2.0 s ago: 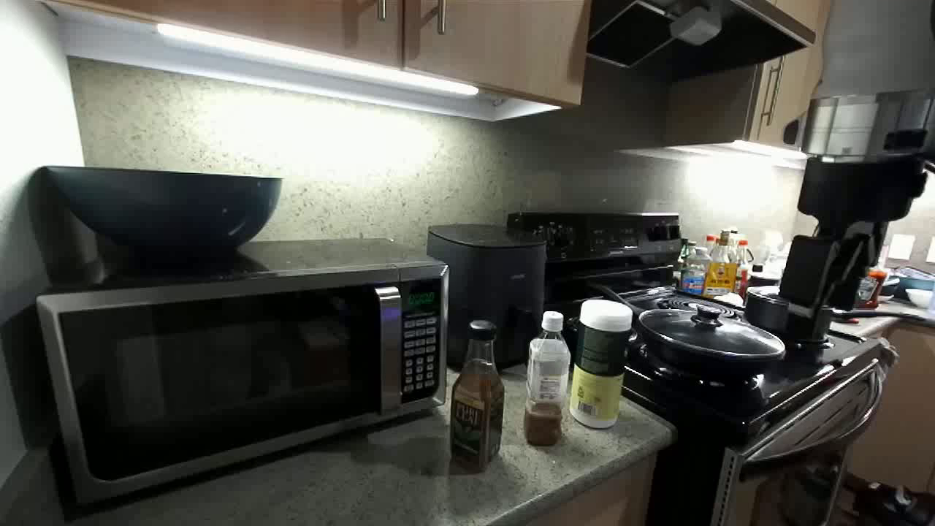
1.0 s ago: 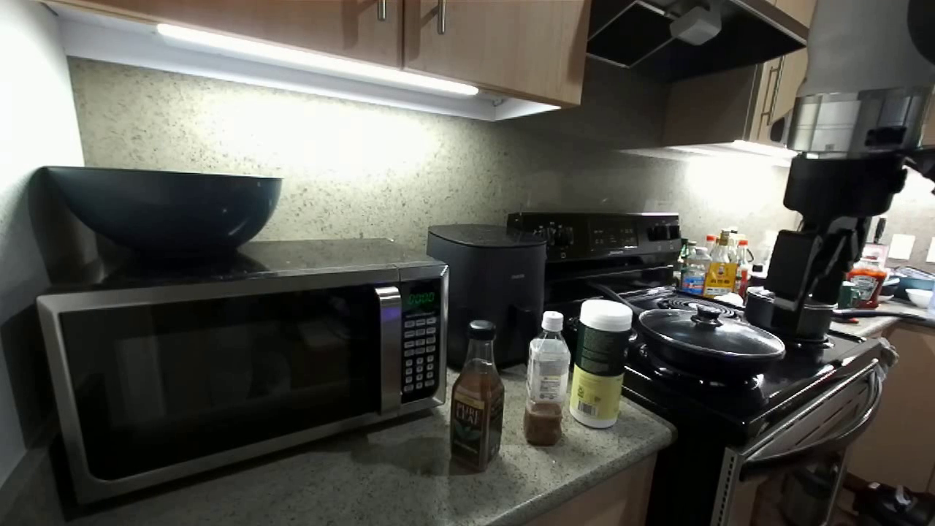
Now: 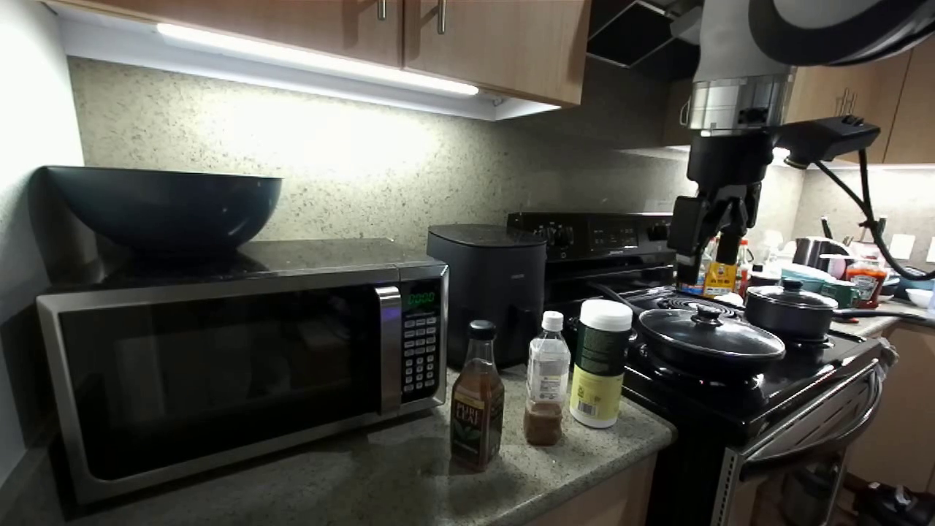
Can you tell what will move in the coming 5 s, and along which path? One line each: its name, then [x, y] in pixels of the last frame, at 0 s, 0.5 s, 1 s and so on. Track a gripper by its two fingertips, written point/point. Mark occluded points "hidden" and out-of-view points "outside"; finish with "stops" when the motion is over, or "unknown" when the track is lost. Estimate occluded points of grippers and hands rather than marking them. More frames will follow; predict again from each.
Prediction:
gripper: [725, 264]/[687, 283] [707, 281]/[668, 295] [674, 289]/[634, 299] [665, 287]/[624, 296] [656, 294]/[614, 300] [637, 302]/[596, 306] [636, 301]/[596, 305] [631, 305]/[592, 310] [628, 308]/[590, 313] [634, 309]/[600, 314] [635, 303]/[597, 309]

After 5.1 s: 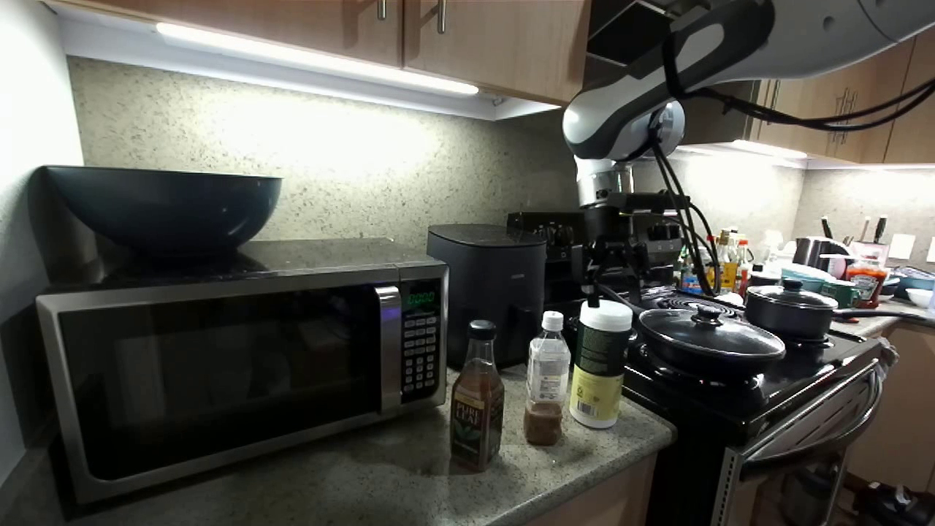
green and yellow canister with white lid: [599, 364] [599, 364] [599, 364] [598, 364] [586, 352] [570, 333] [558, 327] [547, 328] [531, 332] [516, 333] [514, 336]
gripper: [635, 303]/[596, 308] [632, 308]/[593, 314] [628, 312]/[591, 319] [626, 315]/[593, 321] [616, 309]/[584, 316] [594, 285]/[563, 291] [584, 273]/[555, 284] [577, 276]/[548, 287] [555, 292]/[525, 301] [541, 289]/[512, 297] [538, 293]/[509, 300]

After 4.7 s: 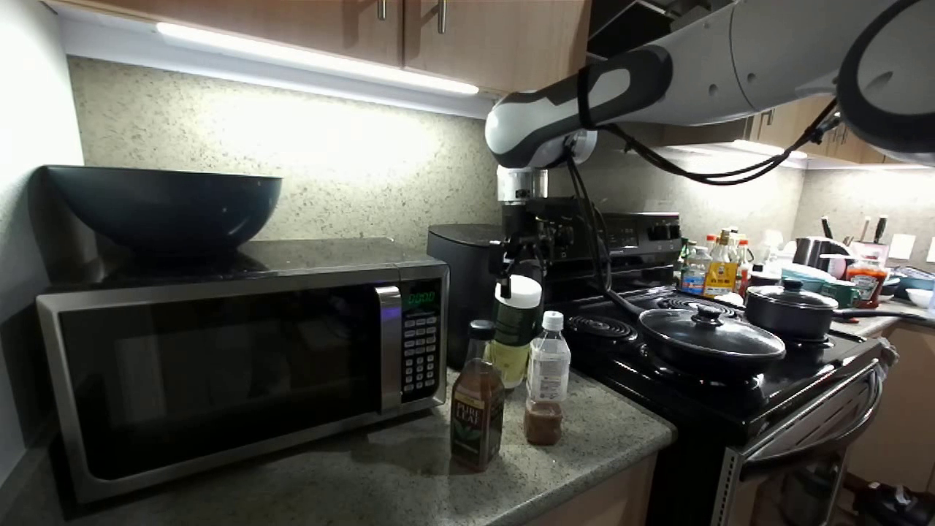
gripper: [538, 290]/[508, 298] [541, 293]/[510, 301] [545, 286]/[513, 294] [547, 265]/[512, 272] [560, 233]/[520, 237] [557, 239]/[517, 243] [524, 272]/[476, 269] [519, 308]/[467, 309] [517, 315]/[465, 316] [507, 343]/[453, 348] [508, 347]/[454, 353]

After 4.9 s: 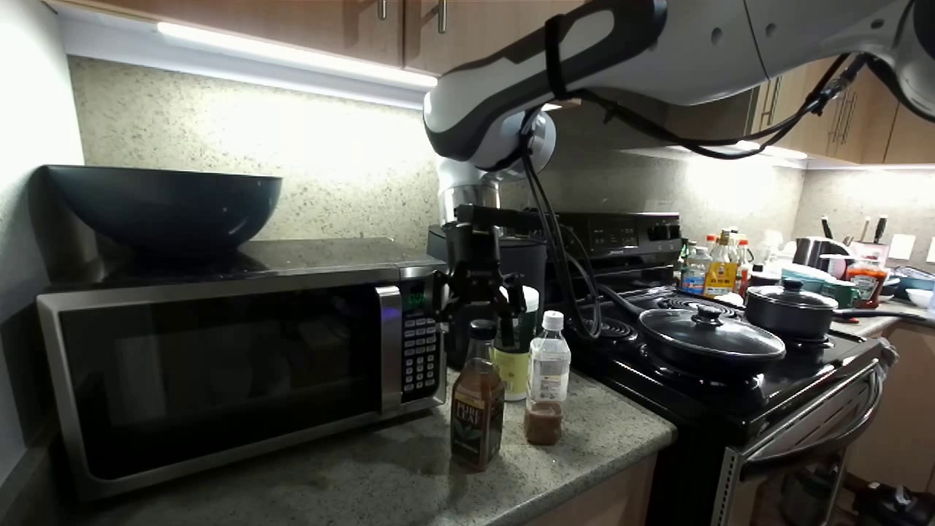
gripper: [508, 346]/[454, 353] [507, 345]/[454, 351] [512, 342]/[461, 348] [504, 350]/[478, 354] [502, 354]/[483, 357] [490, 335]/[490, 335] [500, 326]/[495, 327] [511, 325]/[481, 330] [500, 322]/[452, 329] [500, 325]/[452, 332] [501, 330]/[453, 337]

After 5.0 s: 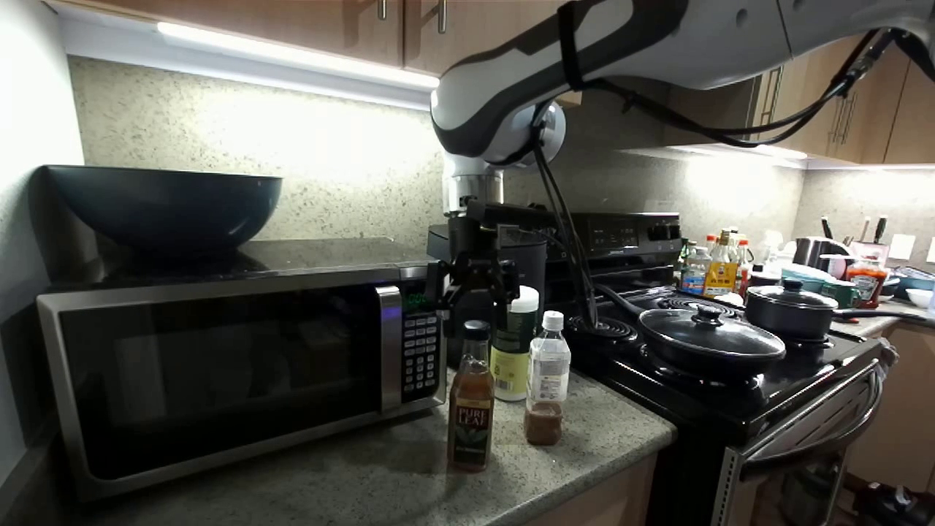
Pure Leaf tea bottle with black cap: [472, 400] [472, 400] [472, 401] [475, 399] [481, 355] [486, 320] [493, 319] [518, 289] [546, 258] [560, 249] [567, 252]
gripper: [501, 330]/[453, 337] [500, 344]/[459, 351] [492, 352]/[469, 356] [494, 352]/[472, 356] [496, 309]/[470, 312] [510, 265]/[481, 266] [513, 271]/[484, 273] [540, 241]/[512, 241] [574, 208]/[545, 208] [582, 205]/[553, 205] [584, 211]/[556, 210]

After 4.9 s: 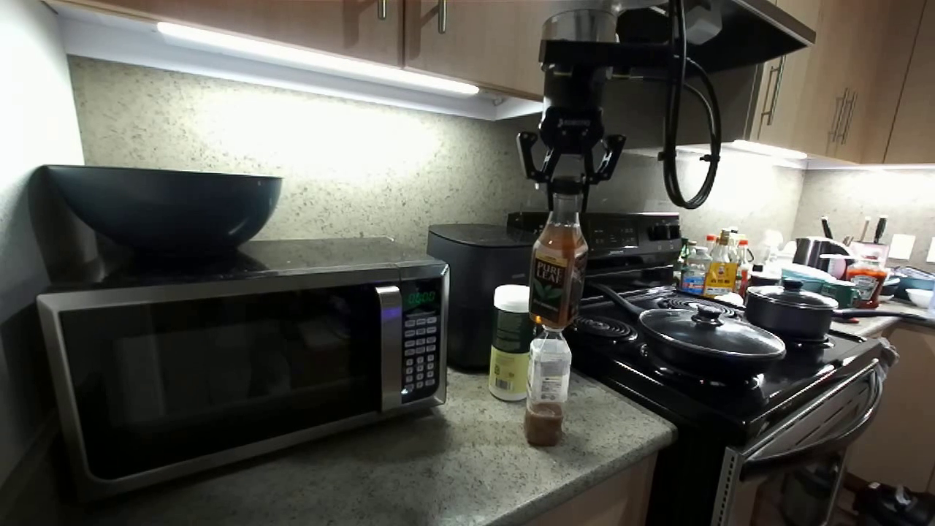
Pure Leaf tea bottle with black cap: [560, 257] [587, 238] [611, 226] [610, 255] [609, 268] [611, 302] [614, 336] [600, 341] [595, 351] [596, 362] [596, 364]
gripper: [581, 213]/[551, 213] [613, 181]/[584, 179] [638, 185]/[610, 180] [637, 223]/[611, 216] [636, 232]/[610, 225] [638, 270]/[612, 264] [632, 302]/[608, 297] [618, 309]/[594, 304] [611, 319]/[589, 312] [612, 328]/[589, 322] [619, 313]/[576, 300]

